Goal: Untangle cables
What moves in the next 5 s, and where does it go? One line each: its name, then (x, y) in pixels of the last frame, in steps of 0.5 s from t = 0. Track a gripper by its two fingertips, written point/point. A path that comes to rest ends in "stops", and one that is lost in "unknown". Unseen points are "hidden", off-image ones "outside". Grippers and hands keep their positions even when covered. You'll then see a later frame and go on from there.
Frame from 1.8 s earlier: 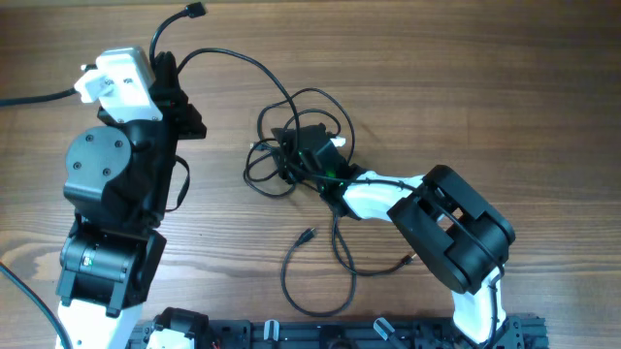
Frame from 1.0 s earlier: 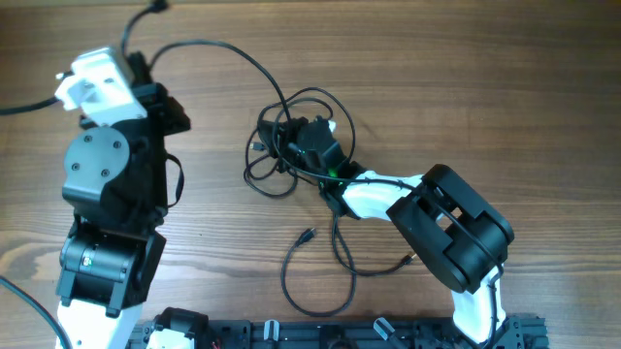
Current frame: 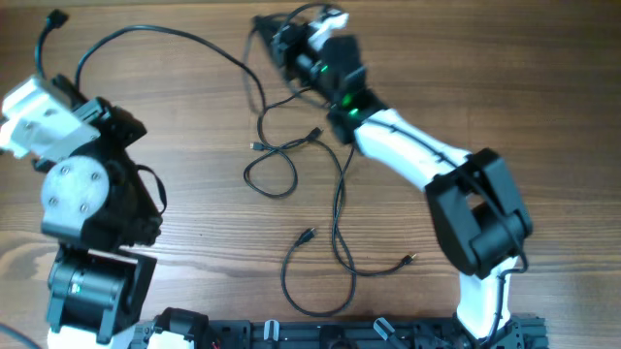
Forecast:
black cable with small plug: (194, 48) (349, 23) (495, 80) (516, 107) (521, 135) (519, 154) (516, 163) (513, 176) (508, 185) stops
robot's left gripper: (62, 76)/(62, 76) (214, 13)/(214, 13) (350, 46)/(350, 46) (392, 96)/(392, 96) (401, 128)/(401, 128) (389, 145)/(391, 147) (381, 140)/(399, 153) (367, 140)/(402, 163) (362, 126)/(402, 153) (337, 121)/(380, 145) (223, 124)/(271, 120)
robot's right gripper: (261, 18)/(261, 18) outside (615, 37)/(615, 37) outside outside outside outside outside outside (614, 108)/outside (479, 57)/(519, 71)

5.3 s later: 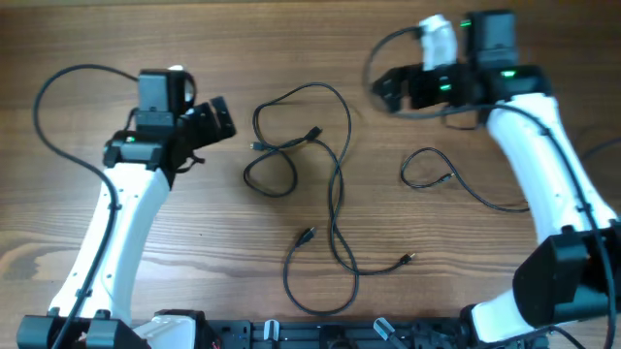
black cable with large plugs: (320, 194) (320, 194) (320, 194) (320, 194) (322, 193) (320, 185) (308, 165) (312, 137) (323, 117) stops
robot's left gripper: (178, 129)/(225, 114) (150, 136)/(194, 112) (155, 137)/(198, 114) (156, 138)/(199, 115) (156, 142)/(200, 119) (156, 142)/(200, 119) (189, 132)/(232, 125) (242, 151)/(278, 165) (228, 194)/(269, 195) (250, 213)/(292, 200) (244, 228)/(283, 201)
robot's right gripper: (371, 89)/(409, 78) (266, 148)/(292, 122) (249, 156)/(272, 129) (256, 154)/(272, 136) (270, 141)/(272, 139) (260, 107)/(260, 106) outside outside outside outside outside

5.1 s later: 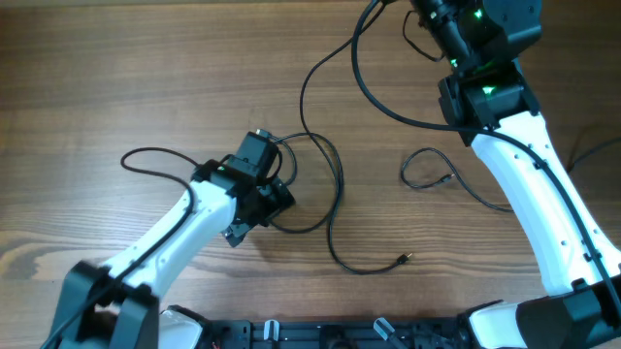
black cable with large plugs: (324, 112) (324, 112) (324, 112) (324, 110) (352, 98) (386, 83) (420, 69) (433, 73) (441, 82) (452, 87) (458, 89)
robot's left gripper: (244, 231)/(282, 204) (259, 226)/(277, 213) (268, 222)/(268, 222) (262, 215)/(262, 215) (234, 159)/(235, 159) (207, 87)/(207, 86) (254, 76)/(254, 76) (265, 61)/(265, 61) (272, 62)/(272, 62) (273, 73)/(276, 70) (259, 79)/(284, 52)

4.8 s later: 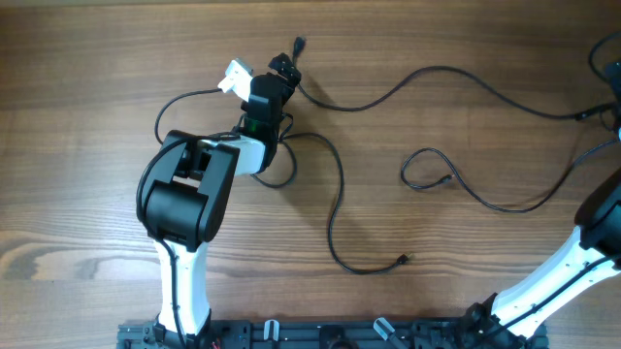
robot's left gripper: (264, 84)/(286, 56) (246, 65)/(278, 37) (189, 158)/(231, 132) (186, 177)/(230, 153) (186, 172)/(232, 151) (187, 172)/(232, 150) (187, 170)/(232, 149) (187, 170)/(232, 148) (189, 172)/(234, 151) (201, 176)/(248, 166) (233, 184)/(273, 178)
robot's right gripper: outside outside (465, 41)/(509, 58) (384, 137)/(433, 151) (344, 259)/(392, 250) (357, 261)/(396, 291) (359, 248)/(395, 280) (376, 235)/(403, 258) (382, 243)/(393, 252) (390, 221)/(394, 226) (389, 214)/(393, 219)

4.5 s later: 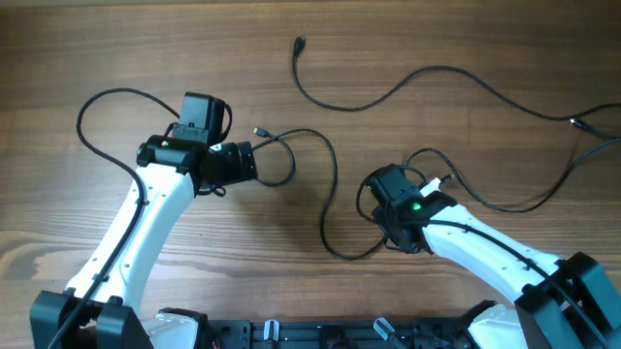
black cable with silver plug: (312, 183) (312, 183) (312, 183) (308, 182) (295, 179) (283, 175) (278, 180) (276, 188) (274, 193) (273, 194) (285, 182)
robot's left gripper: (201, 176)/(248, 166) (233, 184)/(273, 178) (246, 184)/(272, 173) (251, 181)/(251, 181) (199, 145)/(199, 145) (194, 130)/(194, 130) (193, 142)/(193, 142) (190, 160)/(190, 160) (191, 164)/(191, 163) (197, 165)/(197, 165) (200, 165)/(200, 165)
robot's right gripper: (390, 221)/(394, 226) (389, 214)/(393, 219) (389, 214)/(393, 219) (389, 214)/(393, 219) (386, 208)/(386, 209) (352, 178)/(385, 197) (344, 207)/(375, 221) (329, 217)/(351, 223) (320, 225)/(352, 232) (325, 242)/(339, 247) (337, 248)/(338, 249)

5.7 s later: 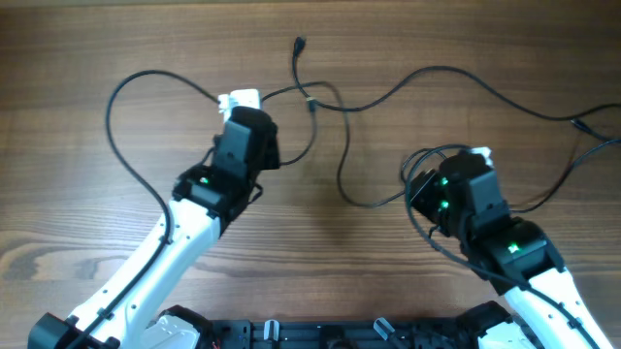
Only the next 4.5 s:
black cable with silver plug: (326, 139) (379, 91) (419, 72) (441, 70) (433, 99) (419, 136) stops
robot's left gripper: (258, 130)/(258, 130) (301, 89)/(301, 89) (332, 87)/(332, 87) (352, 83)/(353, 83) (349, 86)/(349, 86) (314, 144)/(314, 144) (307, 154)/(307, 154) (262, 138)/(301, 153) (261, 137)/(303, 154) (244, 117)/(294, 122)
robot's right gripper: (416, 182)/(417, 183) (481, 123)/(481, 124) (585, 73)/(585, 74) (605, 85)/(605, 86) (606, 87)/(606, 88) (585, 107)/(585, 108) (569, 126)/(570, 127) (558, 130)/(562, 135) (568, 111)/(582, 126) (530, 94)/(558, 100)

